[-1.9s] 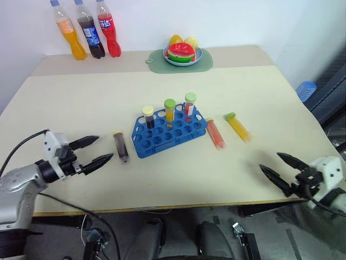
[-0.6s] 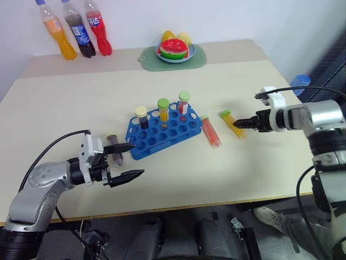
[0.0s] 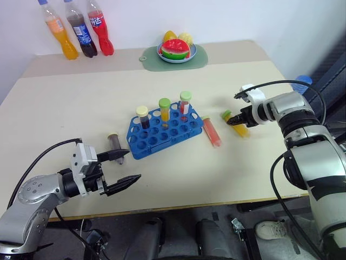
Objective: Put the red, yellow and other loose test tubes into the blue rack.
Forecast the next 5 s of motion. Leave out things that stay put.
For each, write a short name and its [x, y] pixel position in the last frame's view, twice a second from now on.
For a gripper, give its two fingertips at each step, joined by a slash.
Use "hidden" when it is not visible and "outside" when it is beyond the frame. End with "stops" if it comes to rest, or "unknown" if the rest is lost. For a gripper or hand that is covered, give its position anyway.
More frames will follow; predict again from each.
red liquid test tube: [211, 132] [209, 131] [212, 132] [211, 131] [211, 131] [211, 131] [210, 133] [215, 129] [216, 118] [205, 112] [193, 106]
yellow liquid test tube: [236, 125] [236, 131] [238, 120] [237, 128] [237, 131] stops
left gripper: [130, 151]/[142, 175] [131, 144]/[143, 166] [135, 141]/[147, 164] [137, 142]/[149, 164] [137, 146]/[149, 168] [138, 144]/[151, 166] [137, 146]/[150, 167] [138, 144]/[151, 165] [138, 141]/[151, 161] [137, 139]/[151, 159] [136, 136]/[151, 156]
right gripper: [227, 123]/[231, 119] [225, 133]/[232, 122] [227, 119]/[237, 112] [227, 127]/[233, 122] [224, 117]/[228, 114] [207, 126]/[211, 122] [198, 134]/[203, 130] [207, 131]/[211, 124] [212, 120]/[216, 113] [199, 112]/[207, 108] [186, 105]/[198, 104]

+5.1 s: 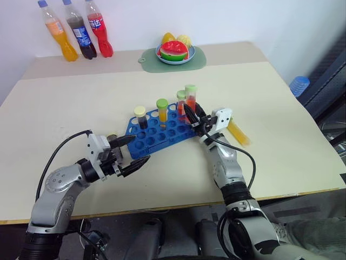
red liquid test tube: [190, 105] [190, 107] [191, 110] [193, 119] stops
yellow liquid test tube: [237, 132] [236, 132] [236, 132] [237, 133] [236, 132] [237, 132] [226, 130] [196, 127] [169, 113] [168, 118] [171, 125]
left gripper: [136, 136]/[151, 156] [136, 136]/[150, 156] [136, 136]/[150, 156] [138, 136]/[151, 157] [142, 139]/[154, 161] [146, 145]/[157, 168] [148, 147]/[158, 170] [146, 145]/[156, 167] [136, 145]/[148, 166] [134, 145]/[146, 166] [130, 142]/[144, 159]
right gripper: [184, 103]/[196, 103] [183, 105]/[195, 104] [183, 107]/[196, 105] [187, 123]/[206, 116] [205, 136]/[220, 125] [222, 132]/[230, 126] [218, 131]/[224, 125] [189, 131]/[199, 120] [161, 110]/[173, 105] [160, 117]/[172, 110] [161, 132]/[177, 115]

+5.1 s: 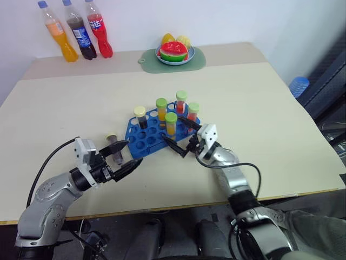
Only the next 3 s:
red liquid test tube: [192, 118] [194, 119] [196, 119] [198, 119] [202, 118] stops
yellow liquid test tube: [171, 127] [174, 126] [176, 126] [178, 126] [183, 126] stops
dark liquid test tube: [115, 149] [117, 148] [119, 148] [121, 144] [137, 126] [164, 127] [168, 128]
left gripper: [129, 141]/[143, 158] [120, 139]/[134, 147] [118, 142]/[128, 144] [119, 138]/[127, 139] [139, 118]/[146, 125] [162, 118]/[171, 125] [165, 120]/[177, 126]
right gripper: [162, 135]/[178, 116] [177, 144]/[189, 122] [190, 153]/[199, 126] [199, 157]/[207, 128] [200, 155]/[209, 128] [205, 155]/[215, 129] [209, 155]/[221, 129]

